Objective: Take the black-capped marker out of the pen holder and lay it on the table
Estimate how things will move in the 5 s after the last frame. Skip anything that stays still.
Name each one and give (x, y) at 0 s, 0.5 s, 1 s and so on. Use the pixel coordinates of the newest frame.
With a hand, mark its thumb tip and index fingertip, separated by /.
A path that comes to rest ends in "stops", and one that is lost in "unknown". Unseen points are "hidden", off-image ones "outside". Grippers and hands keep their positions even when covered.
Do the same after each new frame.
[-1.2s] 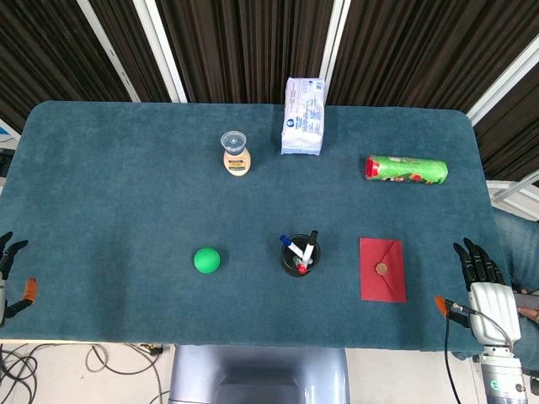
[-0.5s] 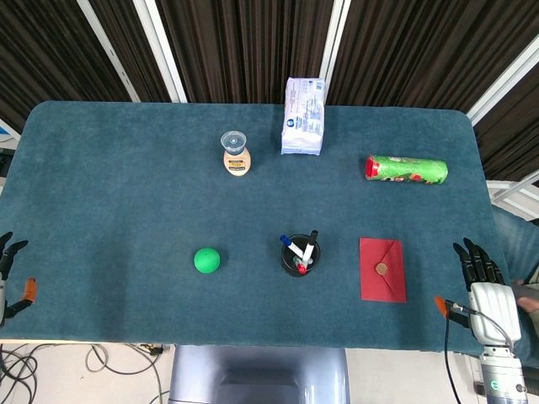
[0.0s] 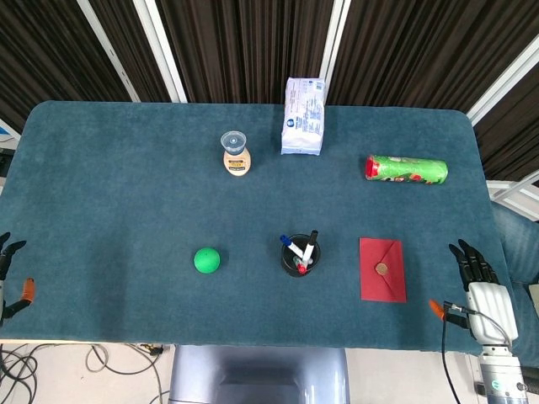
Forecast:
black-capped white marker: (309, 247) (309, 247) (309, 247) (309, 247) (309, 247) (309, 247) (309, 247) (309, 247) (309, 247) (313, 242) (328, 229)
right robot hand: (430, 300)/(450, 245) (402, 276)/(412, 225) (367, 245)/(368, 215) (337, 241)/(336, 221) (319, 242)/(319, 225) (313, 244)/(312, 228) (310, 245)/(309, 232) (310, 244)/(311, 234) (309, 243)/(310, 233) (314, 237)/(316, 229) (331, 223)/(334, 216)

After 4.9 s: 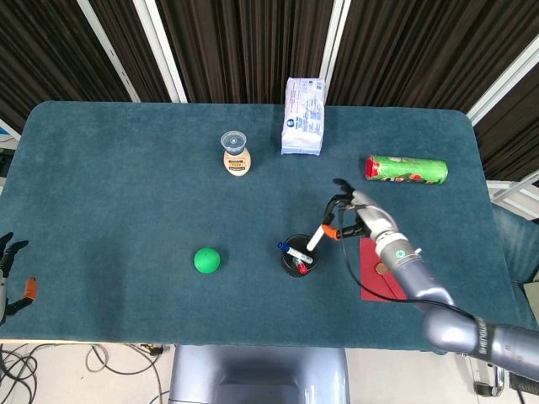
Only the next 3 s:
black-capped white marker: (320, 231) (361, 220) (356, 240) (345, 239) (335, 229) stops
right robot hand: (323, 226)/(325, 219) (365, 215)/(367, 207) (356, 236)/(358, 228) (344, 241)/(347, 217) (335, 236)/(339, 186) (370, 245)/(378, 184) (415, 295)/(430, 236)

